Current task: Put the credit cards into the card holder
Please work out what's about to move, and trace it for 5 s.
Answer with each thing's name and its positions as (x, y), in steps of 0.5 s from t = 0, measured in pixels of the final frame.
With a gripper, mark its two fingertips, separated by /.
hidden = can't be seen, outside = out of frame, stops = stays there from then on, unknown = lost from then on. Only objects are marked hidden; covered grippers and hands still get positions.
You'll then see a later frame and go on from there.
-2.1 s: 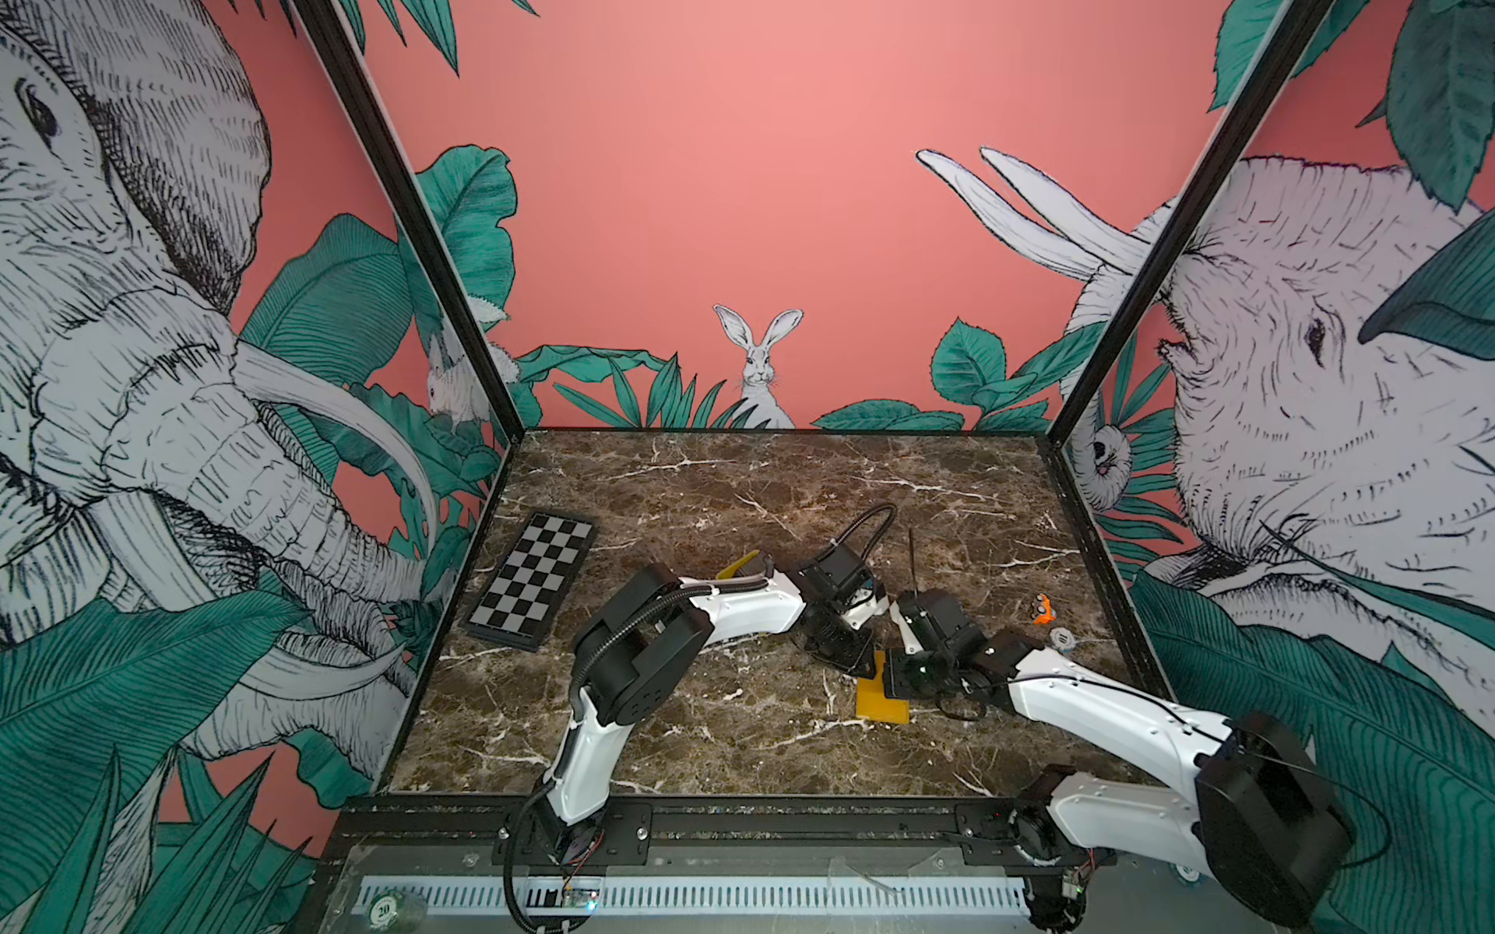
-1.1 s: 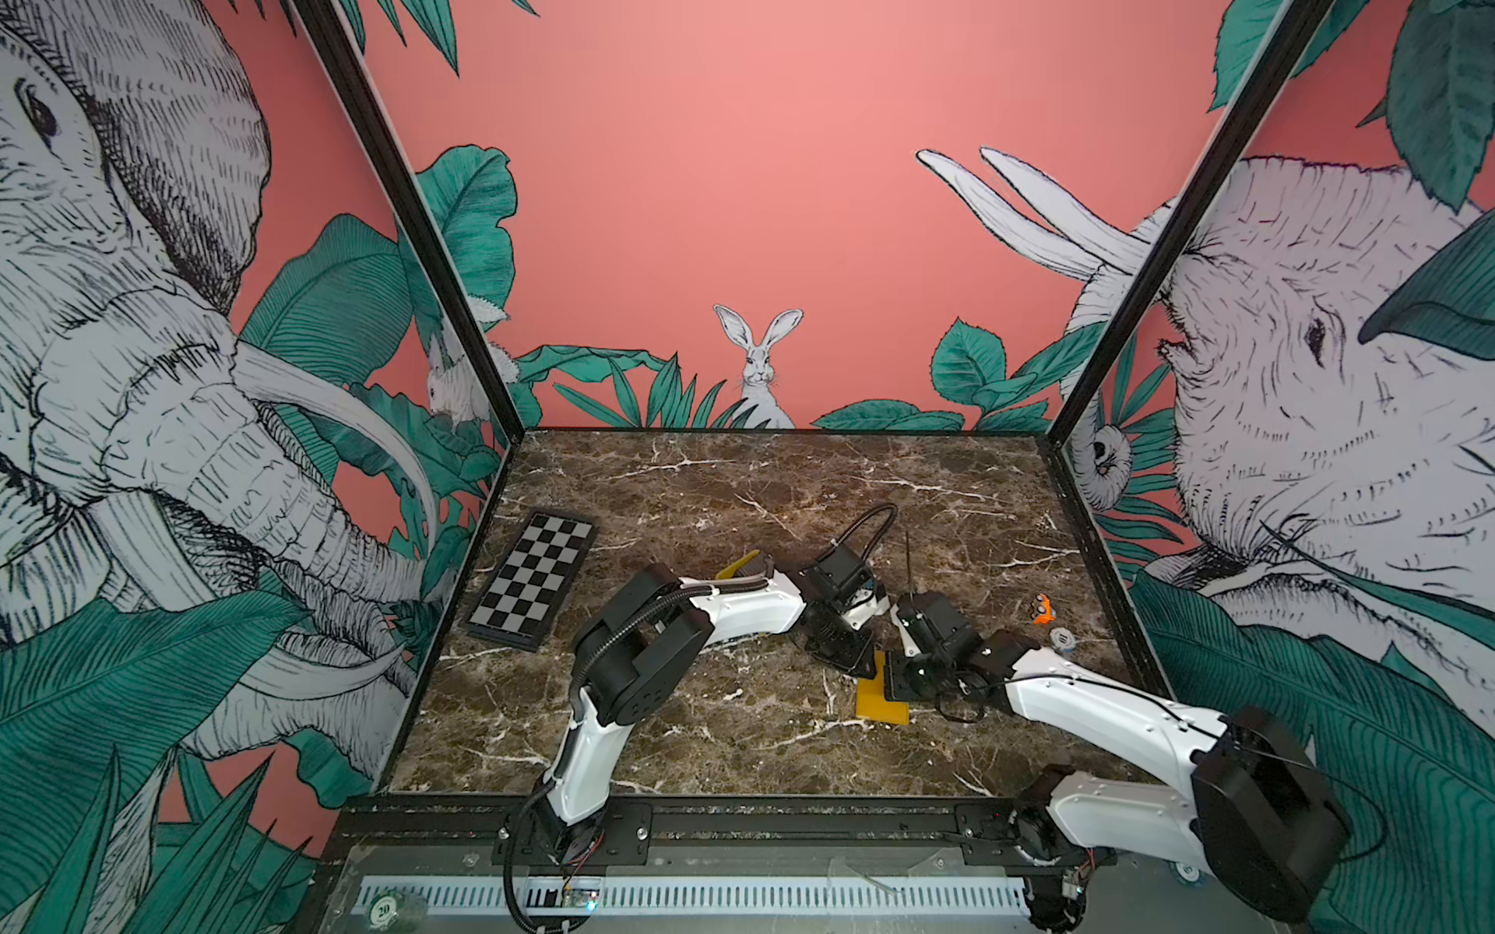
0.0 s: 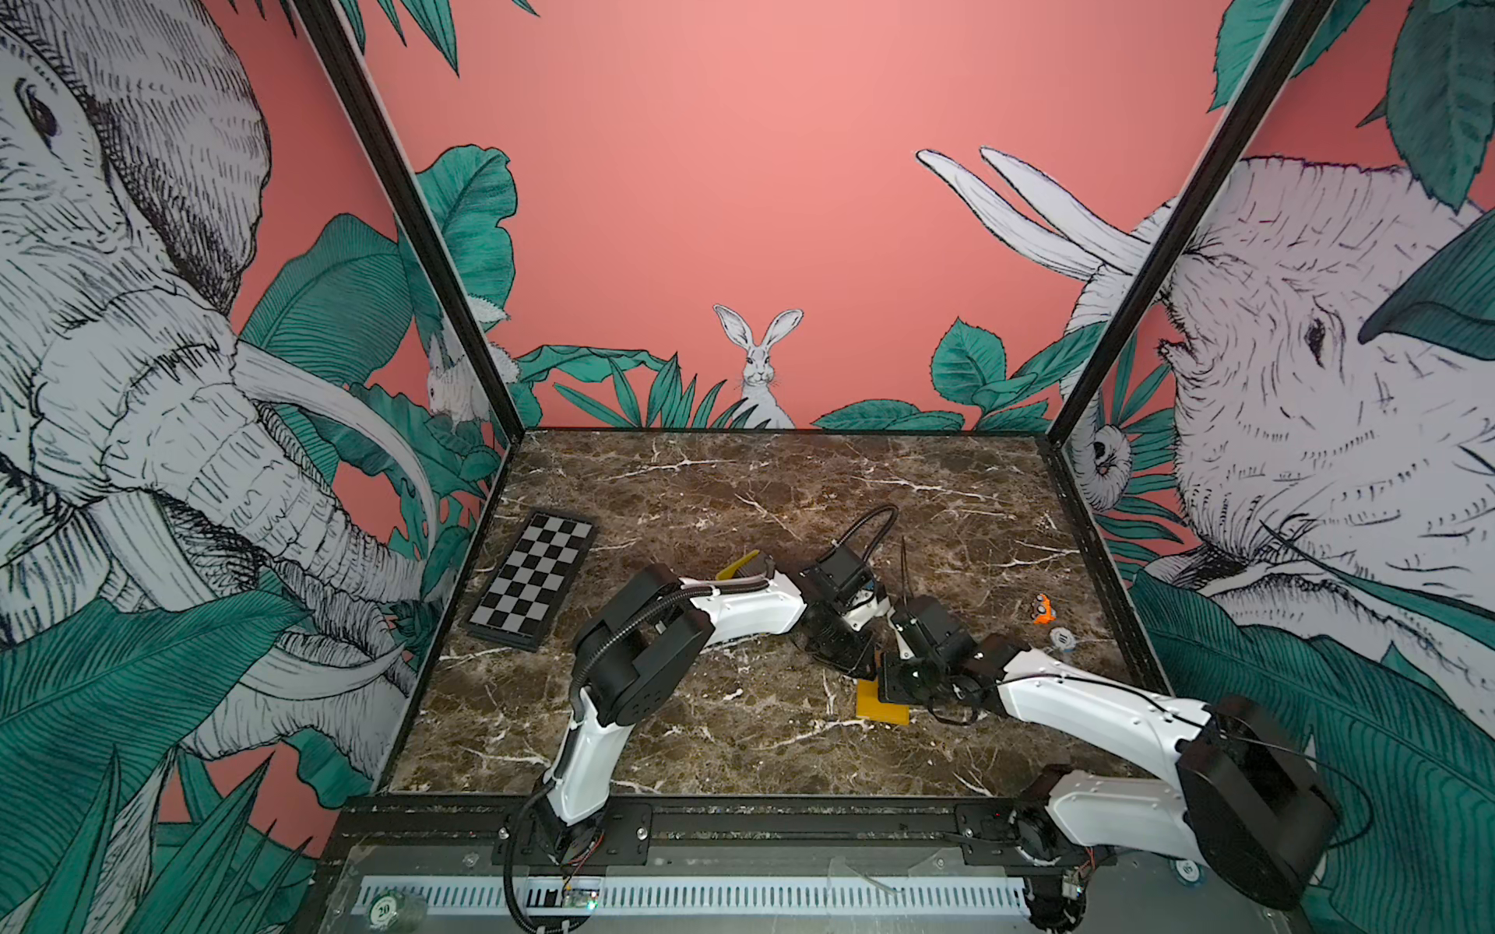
robot's right gripper: (875, 684)/(875, 684) (875, 684)/(875, 684) (875, 684)/(876, 684) (884, 690)/(889, 691) (890, 686)/(895, 687) (907, 692)/(910, 692) stops

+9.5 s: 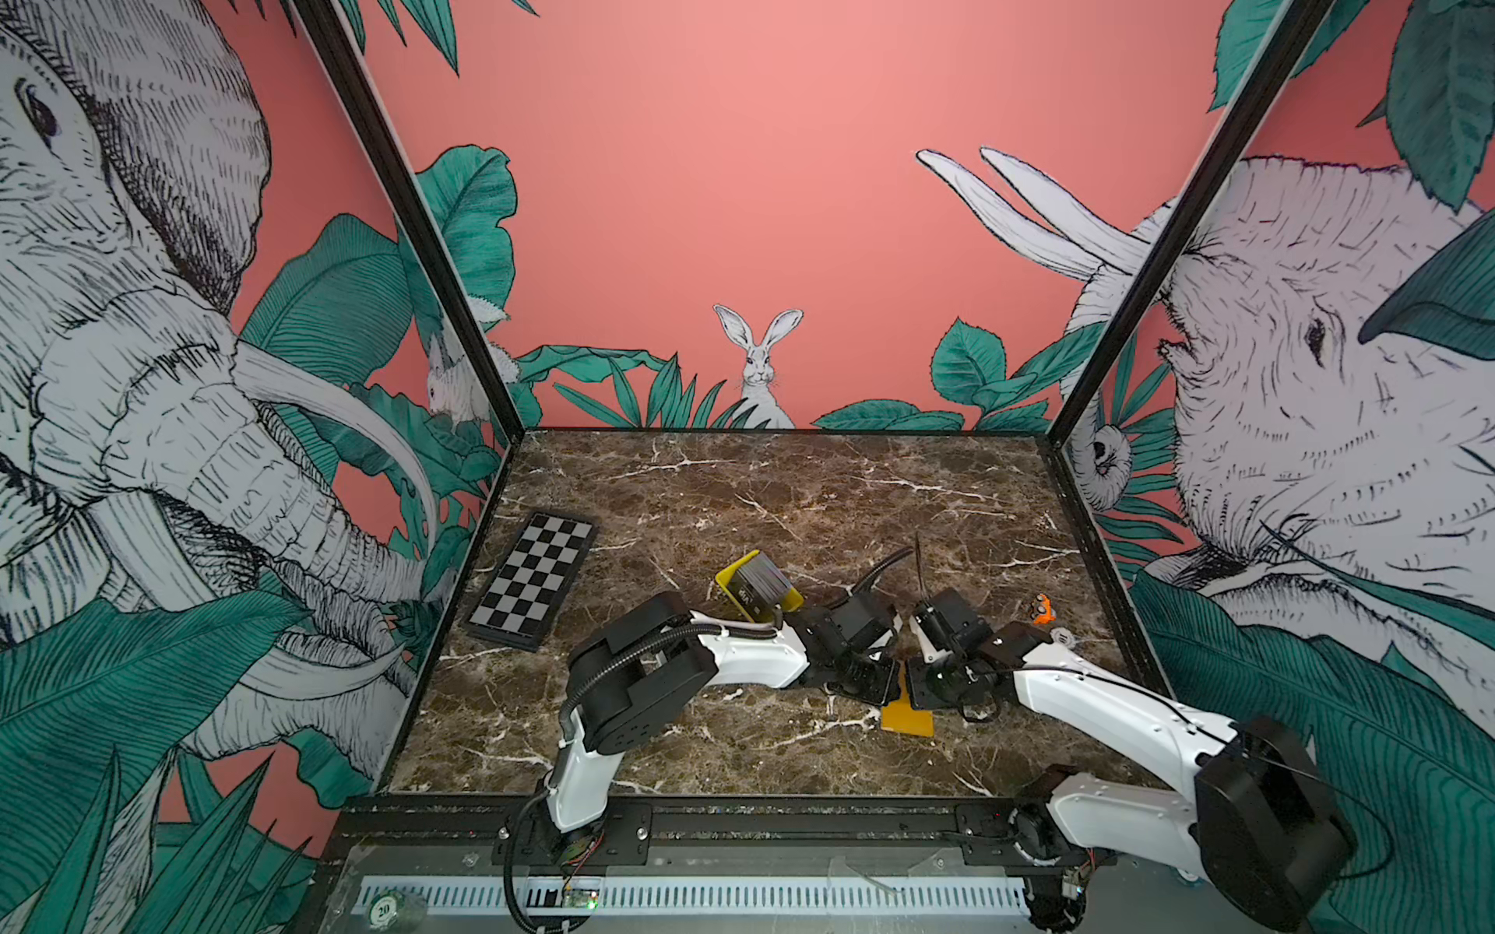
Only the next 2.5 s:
robot's left gripper: (897, 696)/(900, 697) (897, 696)/(900, 697) (891, 689)/(895, 690) (771, 598)/(818, 604) (588, 566)/(645, 561) (587, 566)/(639, 572)
robot's right gripper: (905, 694)/(909, 695) (906, 694)/(910, 694) (909, 665)/(933, 665) (914, 612)/(970, 613) (954, 569)/(1013, 576) (962, 559)/(1017, 563)

